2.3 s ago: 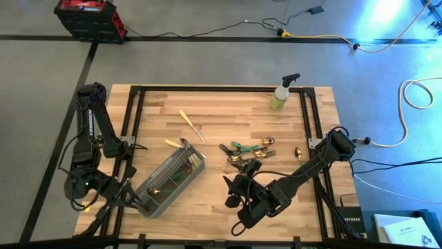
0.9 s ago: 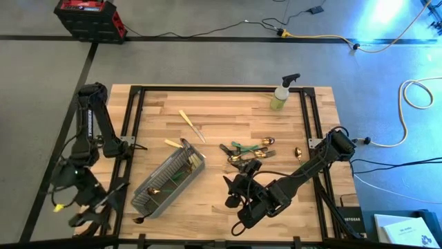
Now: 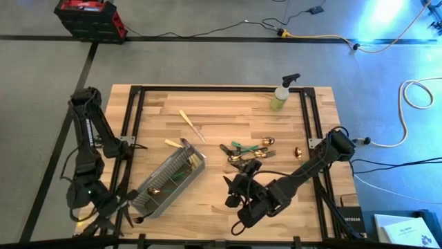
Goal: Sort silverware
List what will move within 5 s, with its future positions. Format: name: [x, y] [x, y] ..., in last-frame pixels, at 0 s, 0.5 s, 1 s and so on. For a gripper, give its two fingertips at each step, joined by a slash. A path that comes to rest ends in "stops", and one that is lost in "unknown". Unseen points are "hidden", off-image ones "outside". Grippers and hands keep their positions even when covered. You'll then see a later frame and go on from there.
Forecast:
robot's left gripper: [133, 228]/[125, 235] [136, 225]/[132, 229] [137, 223]/[134, 226] [142, 217]/[139, 220] [146, 216]/[140, 224] [143, 219]/[134, 231] [142, 218]/[137, 225] [136, 225]/[136, 225] stops

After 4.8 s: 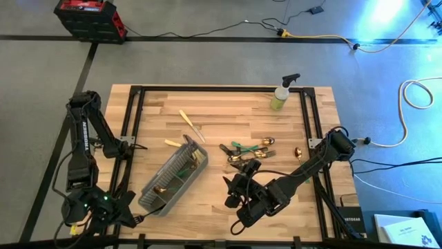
gray cutlery basket: [173, 178] [180, 178] stops
black fork: [150, 213] [153, 213] [155, 213] [154, 213] [155, 211] [158, 208] [162, 207] [165, 207] stops
robot's left gripper: [135, 226]/[135, 226] [134, 226]/[134, 226] [130, 229]/[129, 229] [133, 224]/[133, 224] [131, 221]/[131, 221] [136, 211]/[136, 211] [144, 214]/[144, 214] [150, 213]/[150, 213] [151, 214]/[151, 214] [154, 213]/[153, 213] [158, 210]/[154, 212]

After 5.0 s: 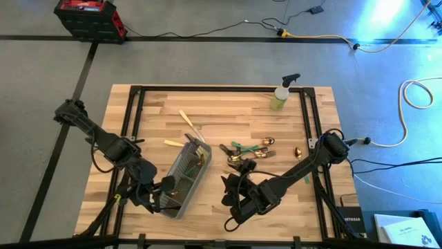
robot's left gripper: [158, 210]/[154, 212] [150, 214]/[145, 216] [145, 213]/[140, 215] [147, 205]/[143, 208] [143, 210]/[139, 213] [140, 212]/[135, 215] [140, 211]/[136, 214] stops
robot's right gripper: [222, 176]/[228, 165] [226, 179]/[231, 168] [236, 193]/[239, 181] [254, 183]/[251, 173] [255, 179]/[245, 175] [249, 181]/[239, 179] [247, 177]/[236, 178] [246, 179]/[236, 180] [244, 180]/[239, 181] [244, 181]/[240, 181] [237, 186]/[233, 185]

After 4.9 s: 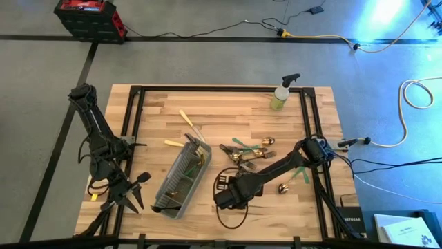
gold fork with green handle: [244, 154] [239, 155] hidden [209, 191] [187, 190] [182, 190] stops
robot's left gripper: [143, 209]/[139, 213] [143, 209]/[139, 213] [142, 209]/[138, 212] [139, 206]/[135, 209] [141, 197]/[137, 201] [144, 196]/[140, 199] [145, 194]/[142, 197] [147, 193]/[143, 197] [150, 189]/[147, 193] [155, 172]/[154, 177] [174, 181]/[172, 185]
robot's right gripper: [239, 183]/[235, 183] [231, 185]/[227, 183] [221, 177]/[218, 173] [202, 208]/[198, 204] [180, 212]/[176, 208] [168, 211]/[165, 206] [165, 206]/[164, 201] [165, 210]/[162, 198] [175, 217]/[170, 203] [195, 213]/[191, 200] [216, 211]/[214, 199]

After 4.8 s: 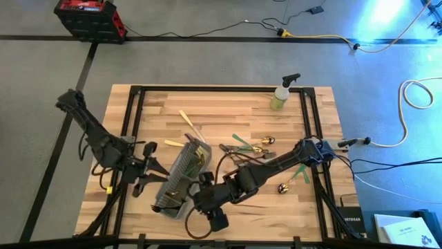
robot's left gripper: [169, 176]/[167, 181] [189, 194]/[187, 197] [186, 203]/[182, 205] [190, 195]/[187, 198] [188, 196]/[184, 199] [187, 198]/[183, 201] [186, 199]/[182, 202] [186, 198]/[185, 199] [185, 198]/[185, 199] [180, 196]/[180, 196] [171, 202]/[171, 202]
robot's right gripper: [201, 213]/[198, 200] [225, 210]/[224, 197] [236, 212]/[235, 200] stops

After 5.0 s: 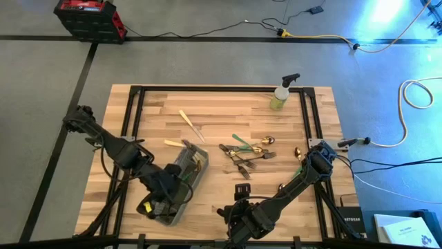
gray cutlery basket: [180, 185] [175, 194] stops
black fork: [161, 215] [155, 225] [155, 225] [155, 225] [156, 225] [161, 231] [162, 232] [162, 232] [161, 231] [159, 229] [158, 227]
robot's right gripper: [236, 210]/[236, 199] [234, 210]/[234, 198] [183, 212]/[186, 198] [177, 212]/[181, 203] [172, 210]/[177, 202] [173, 205]/[179, 198] [183, 212]/[184, 202] [193, 216]/[191, 207] [194, 203]/[190, 195] [192, 195]/[191, 194] [191, 190]/[191, 189]

